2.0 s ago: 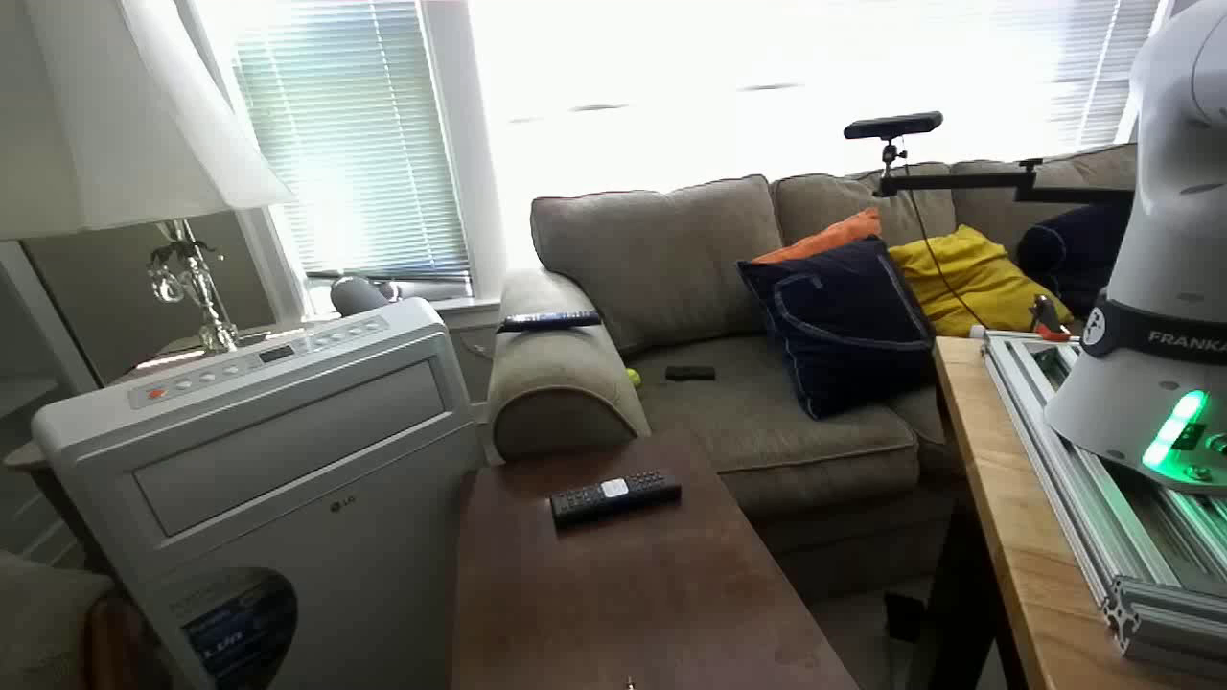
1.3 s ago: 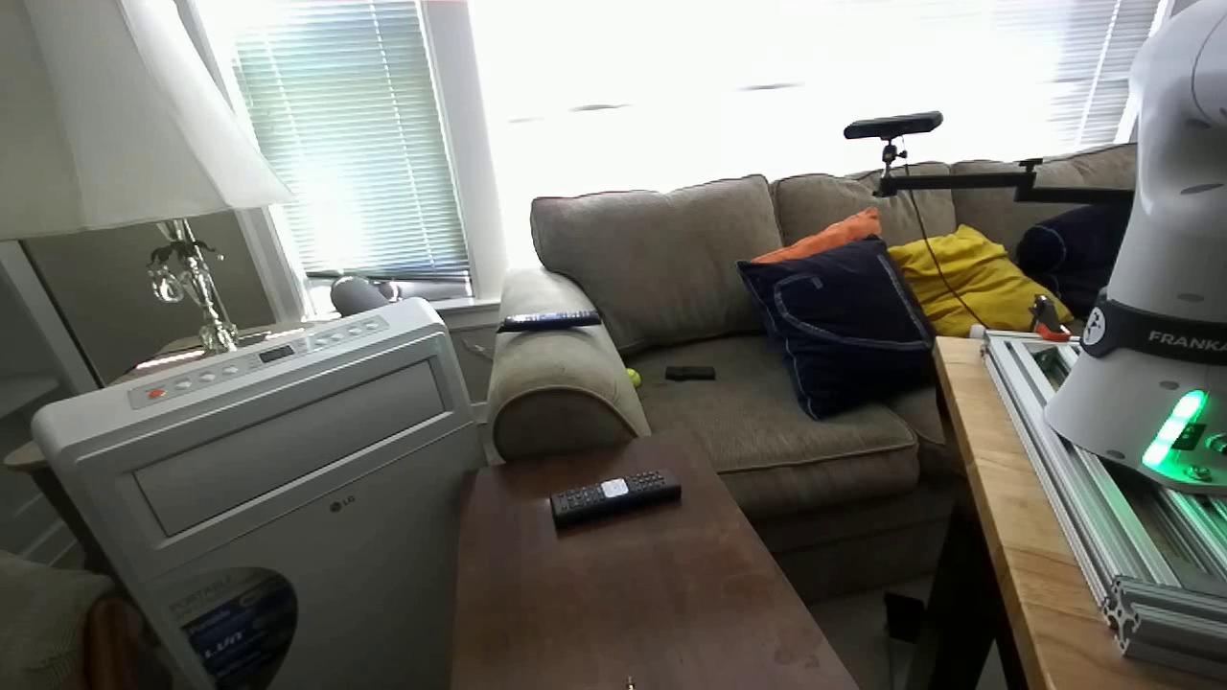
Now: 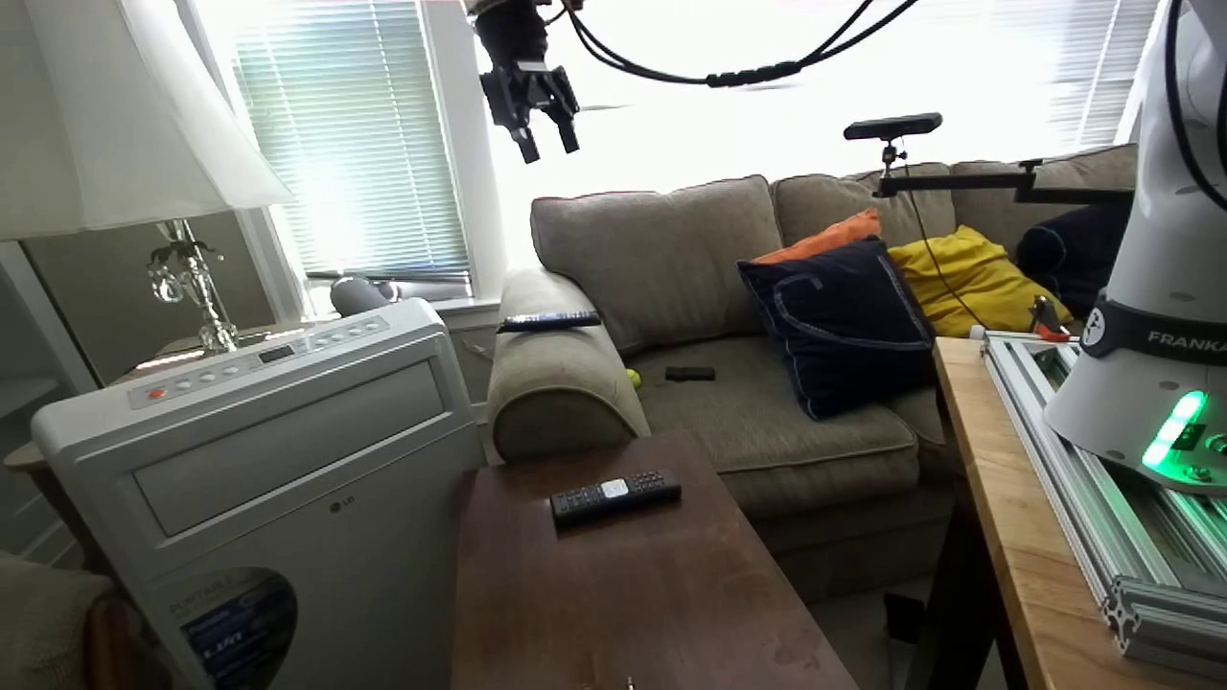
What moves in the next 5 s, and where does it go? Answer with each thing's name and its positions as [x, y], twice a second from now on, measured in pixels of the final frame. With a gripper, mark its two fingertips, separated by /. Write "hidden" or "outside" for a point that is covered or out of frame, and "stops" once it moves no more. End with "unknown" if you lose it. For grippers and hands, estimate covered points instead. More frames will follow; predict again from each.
gripper: [574, 152]/[537, 163] [572, 168]/[539, 183] [568, 166]/[535, 182] [553, 178]/[521, 190] [578, 216]/[558, 227] [586, 239]/[566, 251] [575, 239]/[558, 250] [568, 271]/[563, 281] [553, 274]/[552, 288] [554, 285]/[555, 301] [559, 293]/[560, 308]

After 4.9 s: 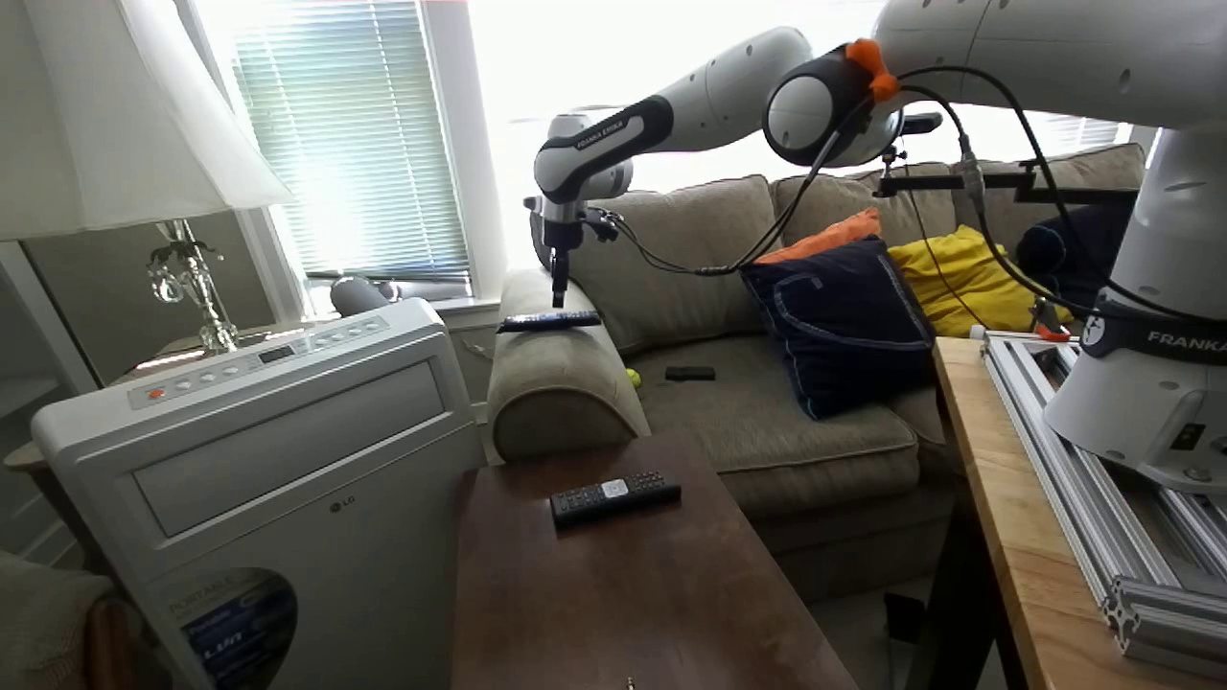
black remote with blue button: [548, 322] [548, 322] [548, 322] [548, 322] [548, 322] [548, 322] [547, 324] [542, 313] [536, 300] [535, 293] [535, 288]
gripper: [559, 292]/[559, 308] [559, 298]/[559, 314] [547, 288]/[546, 307] [547, 291]/[547, 311] [556, 299]/[556, 318] [563, 315]/[564, 333] [558, 326]/[559, 338] [555, 328]/[556, 338] [548, 310]/[548, 321] [548, 288]/[548, 297] [549, 292]/[551, 301]

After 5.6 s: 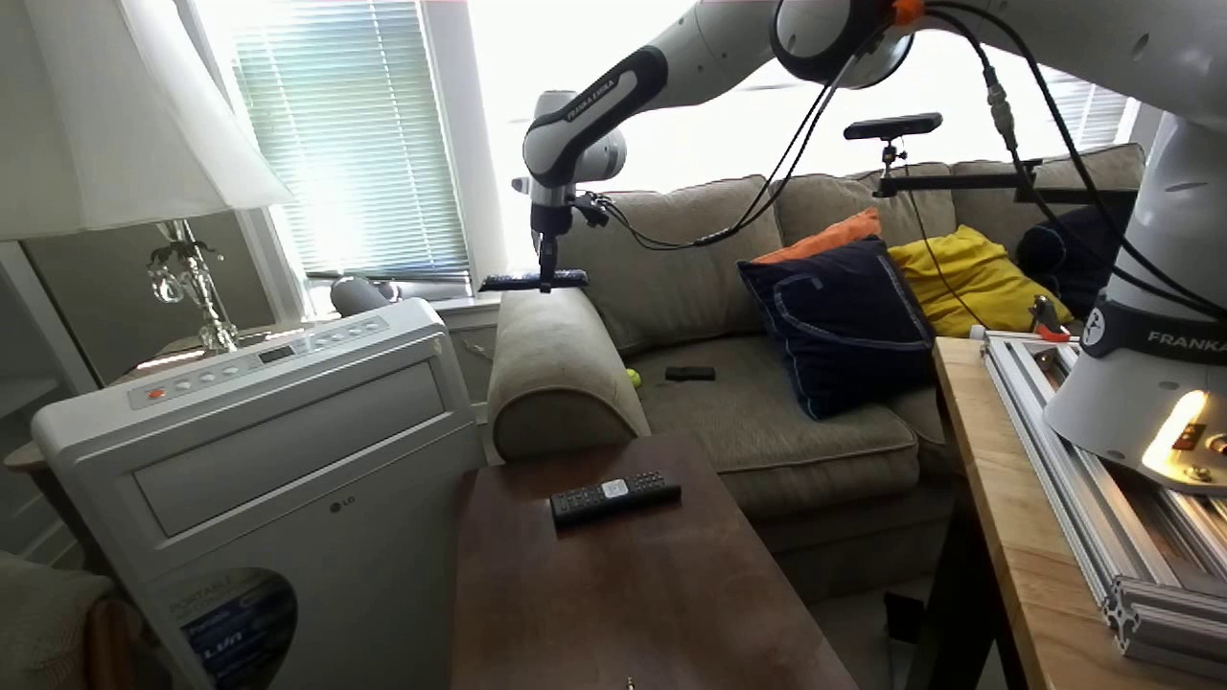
black remote with blue button: [535, 282] [543, 280] [546, 281] [544, 288] [563, 318] [582, 349] [591, 386] [599, 397] [606, 397] [615, 426] [604, 445]
gripper: [546, 287]/[546, 296] [557, 286]/[556, 294] [560, 285]/[560, 294] [556, 295]/[557, 304] [570, 324]/[576, 333] [594, 354]/[603, 364] [603, 402]/[615, 415] [604, 401]/[616, 415] [617, 396]/[627, 412] [625, 425]/[635, 442] [610, 449]/[620, 466]

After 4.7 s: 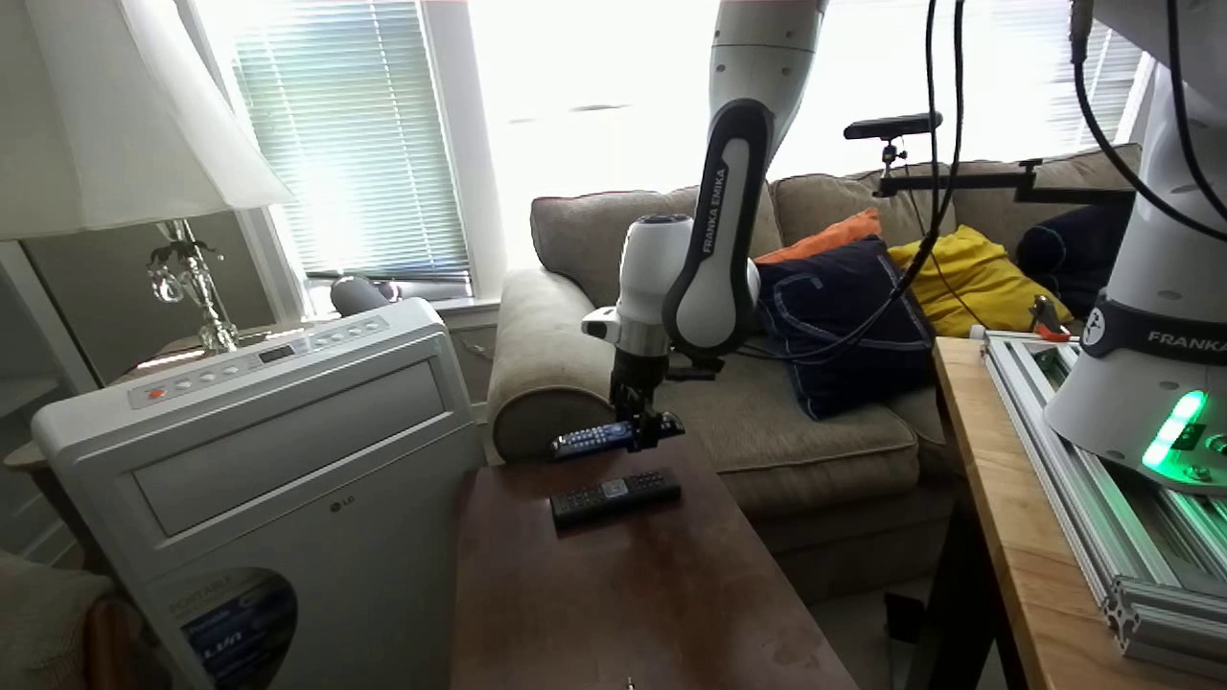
black remote with blue button: [617, 435] [597, 450] [591, 463] stops
gripper: [622, 438]/[632, 455] [604, 451]/[614, 469] [597, 460]/[607, 478] [590, 443]/[607, 475] [571, 428]/[589, 459] [538, 378]/[549, 407] [487, 349]/[474, 373] [447, 307]/[425, 334] [444, 310]/[421, 337] [428, 296]/[387, 321] [400, 284]/[346, 303]

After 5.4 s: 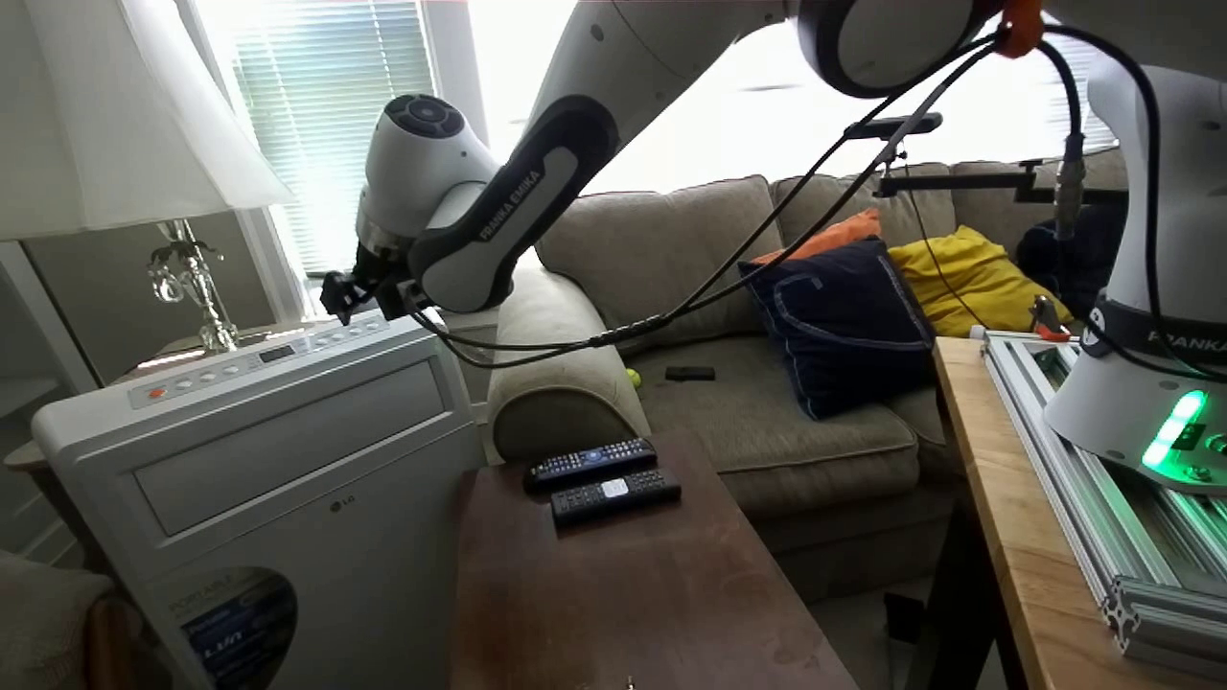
gripper: [399, 300]/[343, 318] [372, 315]/[335, 325] [349, 304]/[345, 305] [361, 308]/[360, 308] [355, 309]/[354, 309] [356, 306]/[356, 306] [361, 312]/[360, 312] stops

